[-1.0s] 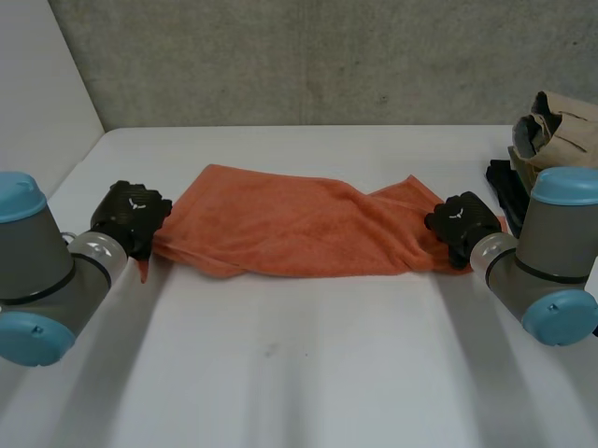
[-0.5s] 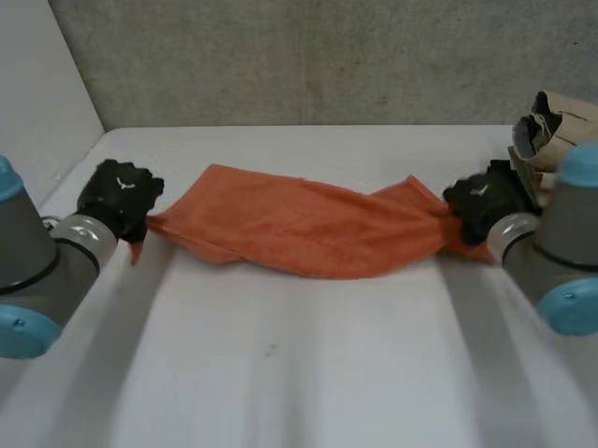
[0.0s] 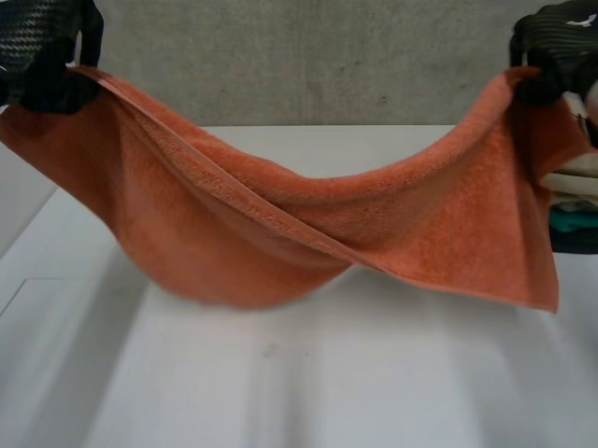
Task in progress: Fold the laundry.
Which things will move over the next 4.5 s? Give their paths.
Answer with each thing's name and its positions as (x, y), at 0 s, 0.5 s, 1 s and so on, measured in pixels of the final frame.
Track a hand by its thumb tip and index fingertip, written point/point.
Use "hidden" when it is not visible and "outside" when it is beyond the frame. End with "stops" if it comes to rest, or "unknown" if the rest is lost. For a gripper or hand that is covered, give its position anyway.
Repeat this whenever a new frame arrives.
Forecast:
orange towel: (303, 207) (260, 272) (260, 283) (261, 295) (284, 220) (293, 104) (301, 185) (302, 212) (306, 298) (307, 258)
left robot hand: (93, 90)/(88, 68) (134, 184)/(132, 167) (131, 203)/(131, 188) (128, 222)/(130, 209) (110, 134)/(114, 117) (91, 85)/(94, 65) (113, 208)/(124, 189) (111, 243)/(124, 226) (52, 371)/(82, 353) (137, 205)/(149, 191)
right robot hand: (519, 91)/(516, 67) (435, 186)/(437, 124) (465, 218)/(462, 173) (496, 251)/(486, 222) (508, 151)/(500, 129) (498, 73)/(495, 50) (469, 230)/(462, 214) (472, 265)/(465, 250) (557, 373)/(526, 357) (495, 227)/(480, 209)

